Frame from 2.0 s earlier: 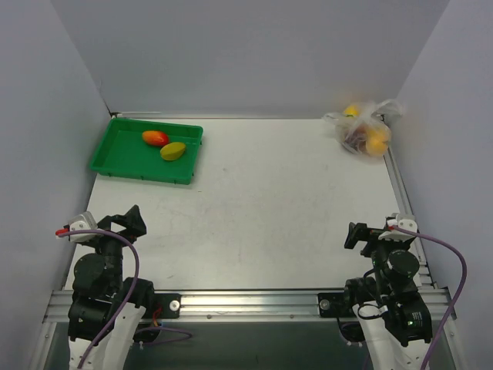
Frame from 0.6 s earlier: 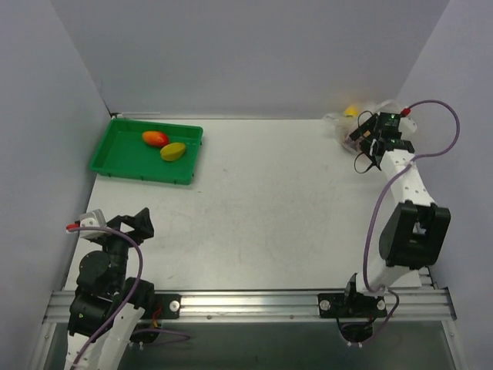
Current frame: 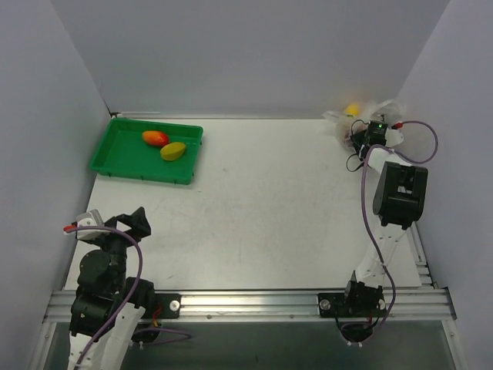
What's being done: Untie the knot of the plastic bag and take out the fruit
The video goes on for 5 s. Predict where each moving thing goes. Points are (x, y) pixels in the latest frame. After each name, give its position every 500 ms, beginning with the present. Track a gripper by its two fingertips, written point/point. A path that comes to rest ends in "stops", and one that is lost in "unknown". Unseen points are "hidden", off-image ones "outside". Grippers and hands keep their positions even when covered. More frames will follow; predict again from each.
clear plastic bag: (363, 126) (351, 137) (259, 177) (236, 230) (233, 241) (234, 242) (230, 241) (238, 234) (242, 234) (241, 232) (234, 226)
dark red apple: (353, 137) (338, 146) (256, 194) (255, 240) (256, 251) (257, 252) (249, 255) (260, 242) (256, 247) (256, 248) (251, 241)
yellow pear: (352, 111) (341, 121) (248, 167) (220, 242) (215, 260) (216, 264) (211, 259) (217, 244) (221, 231) (223, 226) (216, 223)
watermelon slice: hidden hidden hidden (233, 251) (235, 252) (236, 254) (232, 254) (237, 244) (240, 238) (243, 238) (235, 232)
yellow lemon: hidden hidden hidden (233, 221) (233, 221) (233, 223) (230, 221) (237, 217) (241, 220) (244, 221) (246, 224)
orange fruit: hidden hidden (269, 180) (256, 211) (252, 218) hidden hidden (258, 215) hidden hidden (264, 231)
robot's left gripper: (115, 217)/(141, 207) (115, 217)/(142, 207) (126, 213)/(152, 207) (172, 215)/(194, 215) (201, 235)/(221, 235) (206, 246)/(229, 245) (215, 237)/(218, 236) (193, 220)/(193, 220) (198, 206)/(198, 206) (206, 200)/(206, 200) (189, 194)/(189, 194)
robot's right gripper: (355, 140)/(360, 150) (341, 154)/(342, 156) (263, 195)/(265, 195) (259, 233)/(267, 231) (255, 230)/(273, 216) (244, 237)/(251, 234) (239, 238)/(241, 237) (289, 215)/(291, 215) (275, 225)/(293, 216) (246, 237)/(258, 220) (270, 217)/(272, 215)

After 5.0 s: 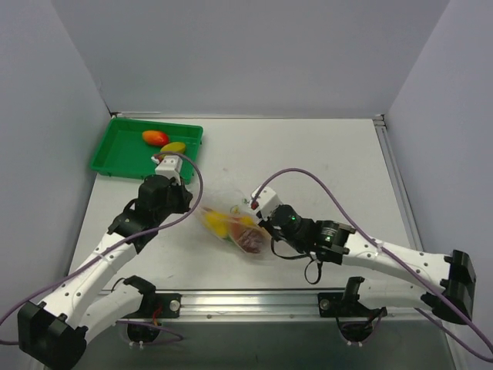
clear plastic bag: (233, 227) (245, 220) (243, 228) (238, 229) (237, 230) (242, 214) (249, 186) (248, 187) (247, 188) (245, 187) (246, 192)
dark red apple: (251, 240) (247, 252) (242, 255) (241, 254) (241, 254) (250, 242) (272, 202) (270, 200) (268, 198) (269, 199) (267, 205)
yellow pear: (216, 223) (213, 228) (208, 234) (207, 235) (206, 236) (214, 229) (230, 202) (227, 205) (225, 205) (224, 206) (222, 208)
watermelon slice: (235, 231) (231, 238) (227, 239) (228, 240) (228, 240) (234, 229) (252, 197) (249, 198) (248, 198) (246, 199) (245, 202)
yellow lemon: (246, 224) (248, 229) (246, 233) (246, 234) (245, 234) (250, 220) (260, 184) (255, 181) (255, 177) (252, 179) (252, 181)
orange fruit: (263, 230) (267, 241) (263, 243) (263, 244) (263, 244) (271, 230) (286, 187) hidden hidden (276, 174) (275, 180)
robot's left gripper: (191, 195)/(191, 195) (185, 195)/(190, 194) (199, 183)/(223, 189) (201, 179)/(224, 193) (213, 190)/(226, 202) (206, 164)/(206, 164) (203, 171)/(203, 171) (212, 171)/(212, 171) (207, 168)/(207, 168) (203, 167)/(203, 167) (203, 176)/(203, 176)
robot's right gripper: (267, 218)/(269, 216) (295, 209)/(297, 208) (280, 214)/(283, 212) (277, 221)/(278, 219) (273, 225)/(274, 223) (297, 188)/(300, 186) (296, 193)/(314, 185) (259, 178)/(278, 168) (257, 163)/(283, 166) (279, 177)/(296, 184) (285, 216)/(299, 222)

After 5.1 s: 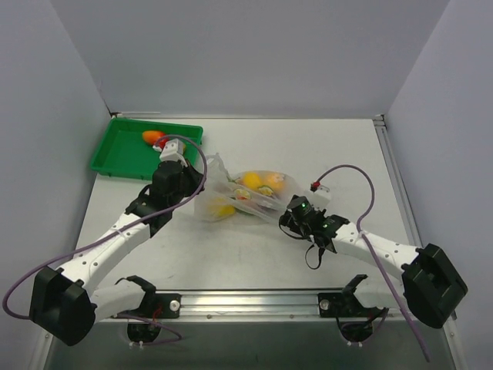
clear plastic bag: (246, 193) (254, 203) (258, 211) (250, 205) (252, 212) (253, 216) (257, 219) (253, 211) stops
dark red apple: (266, 207) (267, 217) (274, 226) (276, 230) (275, 228) (273, 224) (275, 224) hidden hidden hidden hidden
yellow pear: (222, 209) (227, 213) (234, 221) hidden (232, 213) hidden hidden (226, 214) (226, 214) (230, 218) (226, 210)
watermelon slice: (245, 203) (249, 213) (256, 221) (257, 220) (257, 215) (258, 212) (257, 214) (251, 218) (248, 217) (251, 220) (253, 221)
yellow lemon: (252, 181) (263, 196) (270, 200) (270, 202) (268, 203) (267, 202) (267, 202) (266, 201) (264, 200) hidden hidden
orange fruit: (274, 183) (282, 203) (287, 210) (285, 213) (287, 208) (287, 208) (287, 208) hidden hidden (287, 215) (287, 215)
robot's left gripper: (203, 176)/(203, 176) (193, 172)/(215, 175) (218, 192)/(238, 203) (246, 205)/(264, 223) (245, 234)/(259, 252) (237, 224)/(256, 239) (225, 202)/(241, 204) (218, 180)/(237, 174) (202, 186)/(224, 183) (210, 219)/(232, 216) (225, 217)/(245, 212)
robot's right gripper: (285, 218)/(299, 224) (278, 207)/(306, 201) (287, 208)/(316, 194) (287, 222)/(314, 207) (289, 229)/(316, 214) (287, 201)/(316, 184) (282, 249)/(289, 245) (271, 267)/(287, 257) (265, 218)/(289, 202) (251, 218)/(265, 206) (255, 212)/(257, 211)

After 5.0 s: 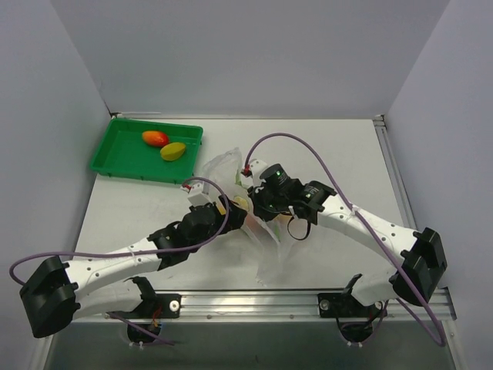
clear plastic bag: (252, 213) (253, 209) (253, 207) (251, 208) (258, 210) (263, 213) (263, 212) (267, 210) stops
dark red apple: hidden (267, 226) hidden hidden (270, 216) (277, 221) (278, 221) (283, 217) (287, 211) (288, 215) (287, 216)
yellow pear: (226, 210) (223, 206) (222, 205) (223, 206) (226, 208) (234, 209) hidden hidden (243, 202) (245, 197) (244, 196)
watermelon slice: (253, 221) (252, 215) (250, 211) (247, 211) (254, 208) (261, 215) (261, 215) (263, 208) (268, 203) stops
yellow lemon: hidden (267, 204) (266, 204) (266, 203) (272, 202) (274, 201) (274, 200) (272, 197) (283, 192) (283, 190) hidden
orange fruit: (287, 215) (287, 213) (287, 211) (287, 211) hidden (294, 203) (297, 202) (298, 201) (305, 202) stops
robot's left gripper: (226, 216)/(246, 211) (232, 224)/(232, 224) (208, 245)/(217, 242) (211, 228)/(231, 226) (209, 235)/(229, 233) (216, 221)/(238, 226) (243, 209)/(265, 224) (225, 191)/(231, 193) (205, 181)/(221, 181) (215, 178)/(241, 184) (240, 195)/(262, 212)
robot's right gripper: (255, 213)/(257, 211) (275, 194)/(278, 193) (284, 166)/(296, 166) (251, 196)/(277, 184) (280, 224)/(283, 223) (295, 230)/(297, 230) (294, 230)/(296, 230) (304, 234)/(306, 235) (307, 241)/(313, 244) (297, 217)/(325, 217) (281, 203)/(309, 195)

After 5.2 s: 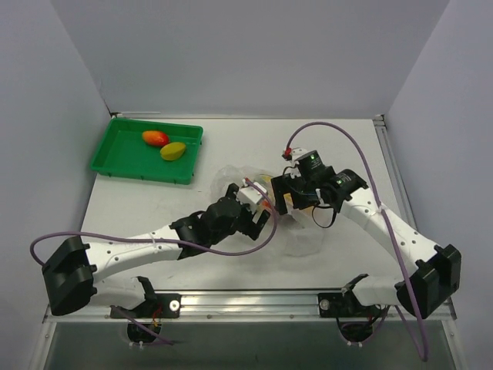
clear plastic bag: (270, 208) (269, 208) (269, 208) (270, 211) (270, 215) (270, 218) stops
dark red apple: (287, 217) hidden hidden hidden (286, 216) (287, 216) (287, 216) hidden (279, 220) (283, 210) (271, 167)
yellow pear: (244, 196) (244, 196) (243, 196) (244, 200) (244, 204) (240, 203) (241, 203) (243, 204) (243, 204) (244, 206) (245, 209)
yellow lemon: hidden hidden (283, 189) (281, 193) (280, 198) (281, 202) hidden hidden hidden hidden (282, 200)
robot's left gripper: (247, 202)/(267, 219) (259, 207)/(275, 228) (276, 203)/(287, 226) (268, 243)/(277, 260) (269, 219)/(284, 237) (266, 209)/(285, 222) (268, 207)/(289, 216) (273, 211)/(296, 219) (275, 213)/(295, 219) (264, 205)/(285, 212) (279, 178)/(293, 187)
robot's right gripper: (277, 208)/(303, 199) (292, 202)/(294, 201) (289, 200)/(291, 200) (302, 187)/(305, 187) (298, 192)/(309, 193) (300, 206)/(318, 209) (310, 217)/(313, 218) stops

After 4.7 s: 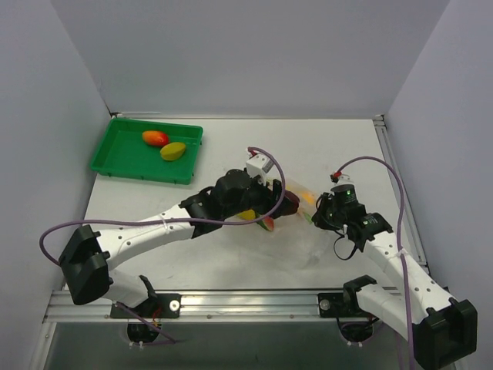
dark red apple: (287, 203) (257, 136) (174, 136) (174, 157) (180, 166) stops
yellow lemon: hidden (282, 200) (282, 200) (282, 200) (282, 200) (282, 200) (283, 201) (286, 199) (289, 196) (293, 193) (287, 196)
robot's left gripper: (273, 193)/(291, 203) (242, 130)/(259, 133) (158, 142)/(176, 134) (155, 156)/(176, 146) (181, 152)/(207, 149) (241, 206)/(267, 220) (245, 207)/(269, 212) (233, 199)/(257, 200) (234, 193)/(257, 192) (238, 192)/(258, 192) (246, 197)/(266, 205)
robot's right gripper: (313, 218)/(316, 218) (313, 218)/(315, 219) (312, 218)/(314, 218) (311, 217)/(314, 217) (312, 216)/(314, 216) (313, 215)/(315, 215) (313, 217)/(315, 218) (309, 222)/(311, 223) (302, 225)/(304, 225) (303, 226)/(305, 226) (309, 221)/(311, 221)

